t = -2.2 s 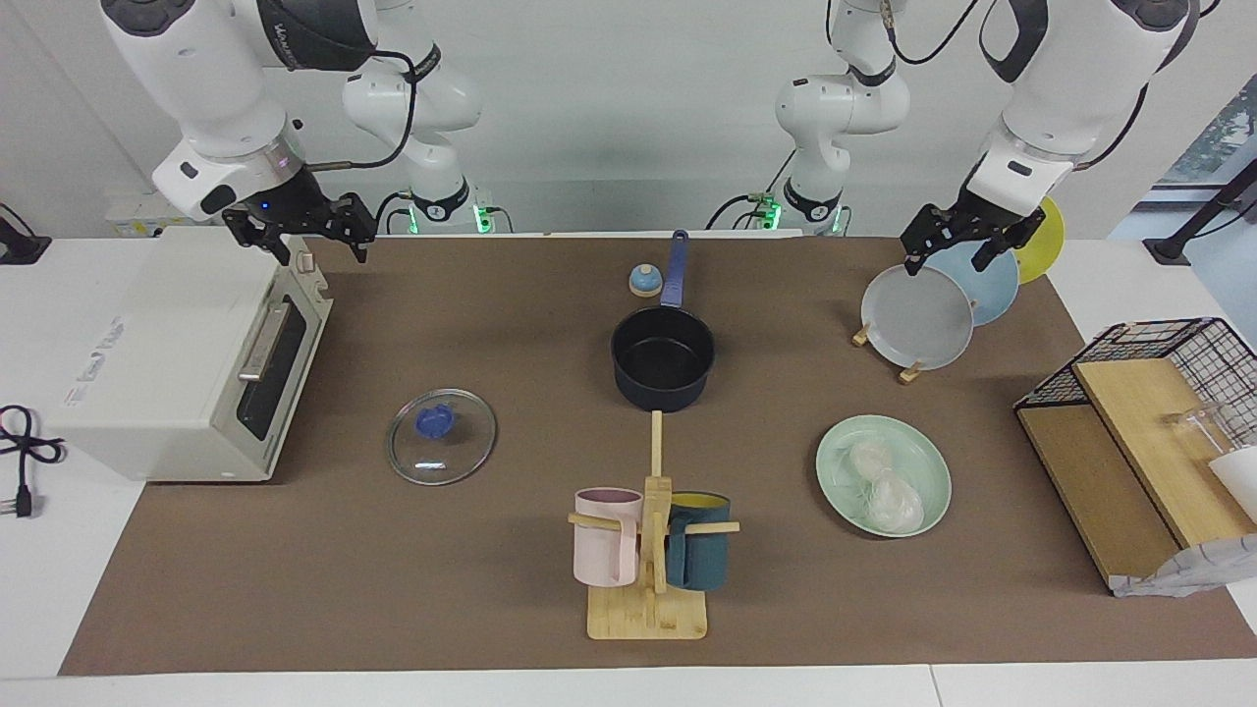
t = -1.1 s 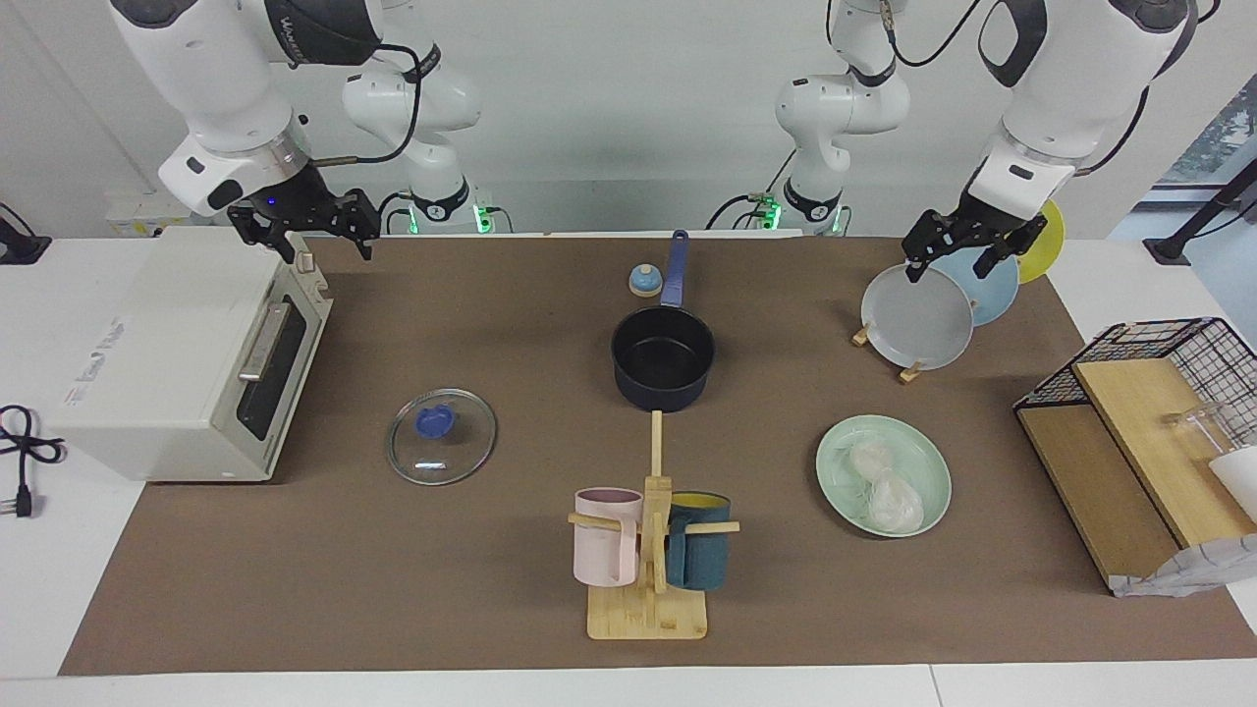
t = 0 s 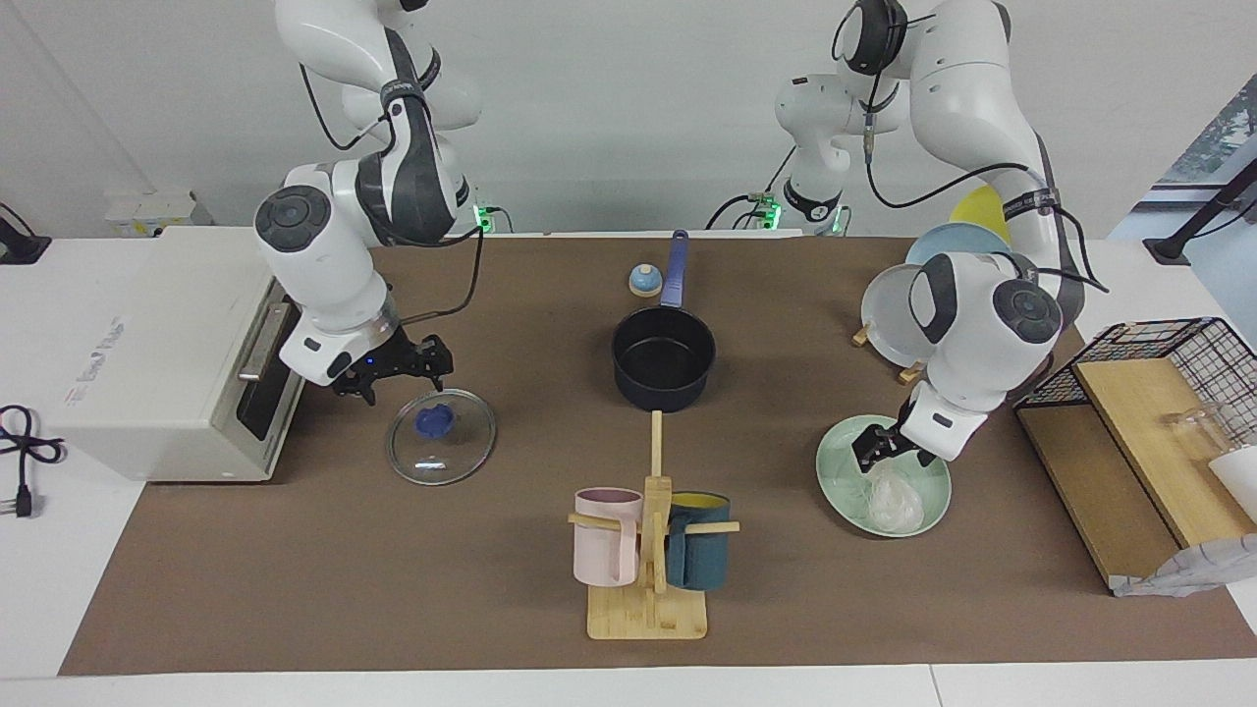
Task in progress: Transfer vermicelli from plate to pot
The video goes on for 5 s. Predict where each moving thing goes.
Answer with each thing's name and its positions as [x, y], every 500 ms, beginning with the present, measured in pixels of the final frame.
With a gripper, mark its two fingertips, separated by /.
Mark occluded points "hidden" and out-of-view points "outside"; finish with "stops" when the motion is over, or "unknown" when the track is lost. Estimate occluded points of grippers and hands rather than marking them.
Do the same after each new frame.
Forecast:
white vermicelli bundle: [886, 489] [886, 489] [887, 486] [893, 452] [809, 317] [694, 296] [668, 332] [663, 355] stops
glass lid with blue knob: [440, 436] [440, 436] [440, 436] [440, 436] [440, 436] [440, 435] [438, 429] [437, 415] [445, 394] [480, 371] [575, 339]
robot's left gripper: [868, 469]/[923, 462] [862, 487]/[915, 480] [873, 488]/[895, 486] [883, 438]/[899, 436] [789, 292]/[806, 290] [669, 281]/[685, 280] [655, 321]/[669, 319] [648, 353]/[662, 351] [647, 367]/[662, 365] [706, 336]/[760, 330] [901, 280]/[962, 276]
robot's right gripper: [374, 400]/[437, 388] [390, 418]/[447, 403] [405, 437]/[460, 421] [416, 437]/[470, 419] [420, 438]/[459, 424] [421, 437]/[458, 423] [418, 432]/[455, 417] [415, 418]/[454, 402] [425, 392]/[466, 377] [438, 378]/[480, 364] [561, 328]/[603, 322]

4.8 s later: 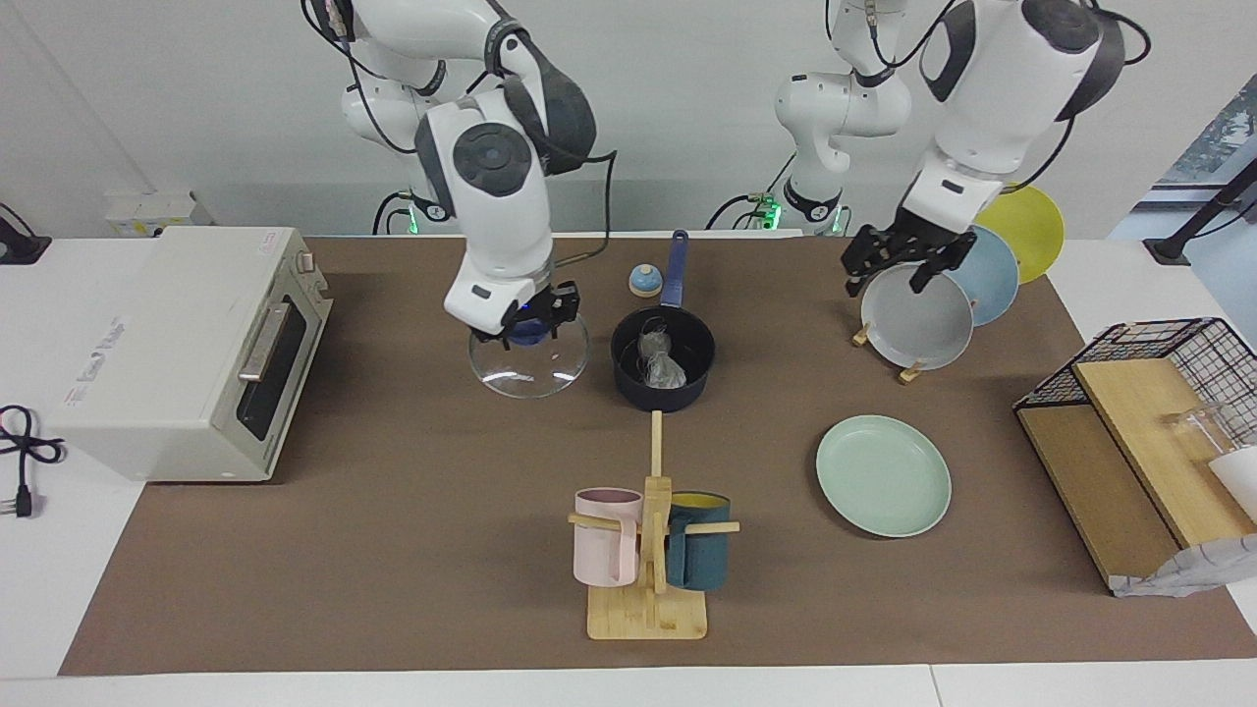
glass lid with blue knob: [528, 350] [644, 324] [663, 336] stops
robot's left gripper: [851, 294]/[910, 290] [902, 280]/[963, 276] [906, 273]/[968, 270] [902, 279]/[964, 275] [900, 277]/[963, 274] [899, 277]/[962, 274] [900, 277]/[963, 274] [902, 277]/[964, 273] [901, 277]/[964, 273] [909, 270]/[972, 266] [909, 270]/[972, 266]
robot's right gripper: [501, 349]/[543, 338] [626, 316]/[666, 312] [655, 333]/[692, 329] [649, 340]/[685, 337] [648, 341]/[684, 338] [644, 343]/[690, 339] [557, 329]/[620, 329] [402, 259]/[473, 259] [323, 258]/[395, 253] [297, 261]/[371, 258] [280, 263]/[353, 262]

